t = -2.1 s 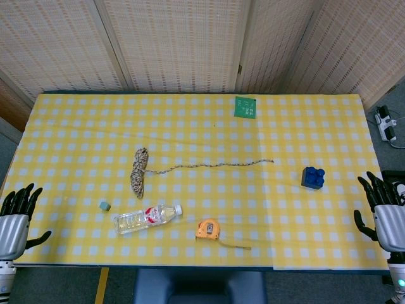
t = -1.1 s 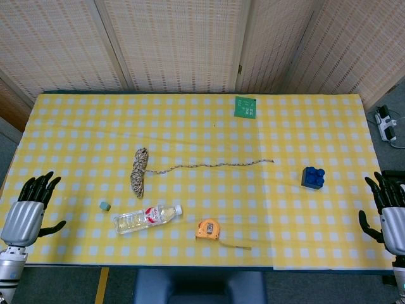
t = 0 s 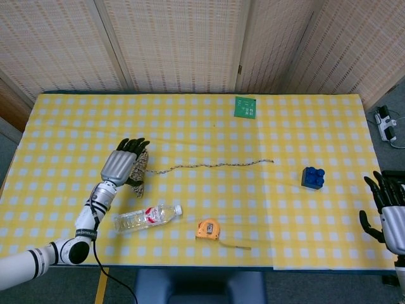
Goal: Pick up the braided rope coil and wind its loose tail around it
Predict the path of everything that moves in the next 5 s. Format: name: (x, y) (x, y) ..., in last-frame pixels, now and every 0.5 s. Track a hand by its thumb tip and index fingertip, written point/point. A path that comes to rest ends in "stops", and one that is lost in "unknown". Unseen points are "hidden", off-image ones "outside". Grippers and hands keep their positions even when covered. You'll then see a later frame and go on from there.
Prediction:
braided rope coil: (140, 170) (140, 170) (140, 169) (138, 168) (138, 168) (138, 168) (139, 168) (147, 167) (153, 178) stops
left robot hand: (142, 182)/(149, 142) (151, 182)/(156, 144) (141, 180)/(144, 144) (131, 179)/(132, 151) (129, 179)/(128, 160) (129, 177)/(128, 165) (128, 175)/(128, 167) (136, 173)/(136, 164) (143, 182)/(144, 173) (145, 185)/(146, 176) (145, 186)/(145, 176)
right robot hand: (362, 212)/(364, 177) (361, 212)/(364, 178) (362, 212)/(365, 179) (362, 212)/(363, 178) (362, 212)/(364, 179) (362, 213)/(365, 179) (361, 213)/(364, 179) (332, 200)/(327, 167) (290, 177)/(280, 159) (263, 166)/(255, 154) (248, 165)/(243, 156)

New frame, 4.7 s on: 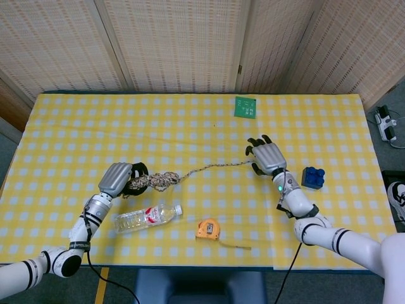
braided rope coil: (154, 181) (153, 181) (152, 181) (151, 181) (150, 182) (150, 181) (153, 180) (166, 184) (189, 194) (195, 184) (181, 158)
left robot hand: (146, 186)/(146, 176) (144, 186)/(144, 176) (142, 186)/(143, 177) (141, 187)/(142, 177) (141, 187)/(142, 178) (141, 187)/(141, 177) (144, 186)/(145, 176) (159, 189)/(160, 179) (180, 199)/(183, 189) (186, 192)/(188, 180) (176, 168)/(174, 158)
right robot hand: (253, 164)/(247, 154) (245, 165)/(241, 157) (239, 167)/(236, 159) (239, 167)/(236, 161) (239, 167)/(238, 162) (240, 167)/(239, 163) (237, 166)/(236, 162) (228, 168)/(227, 164) (206, 163)/(205, 159) (197, 168)/(197, 164) (203, 183)/(203, 178)

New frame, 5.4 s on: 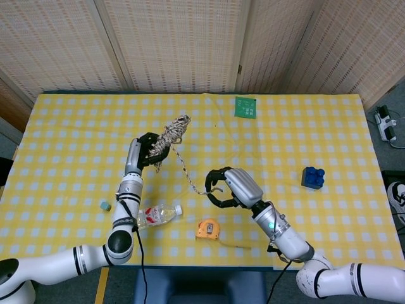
braided rope coil: (170, 137) (164, 132) (170, 145) (183, 172) (189, 192) (188, 194) (183, 185) (177, 168) (173, 163) (170, 161) (164, 163)
left robot hand: (168, 149)/(163, 140) (162, 145)/(156, 135) (167, 158)/(162, 145) (176, 183)/(175, 168) (180, 199)/(182, 186) (179, 200)/(181, 188) (176, 191)/(177, 179) (171, 177)/(169, 164) (167, 172)/(164, 159) (165, 170)/(161, 156) (158, 172)/(154, 157)
right robot hand: (209, 194)/(208, 190) (216, 189)/(216, 185) (220, 179)/(220, 175) (216, 170)/(216, 166) (209, 164)/(209, 161) (202, 167)/(202, 164) (195, 178)/(195, 174) (194, 187)/(194, 183) (204, 189)/(200, 172) (217, 189)/(207, 158) (272, 200)/(266, 167)

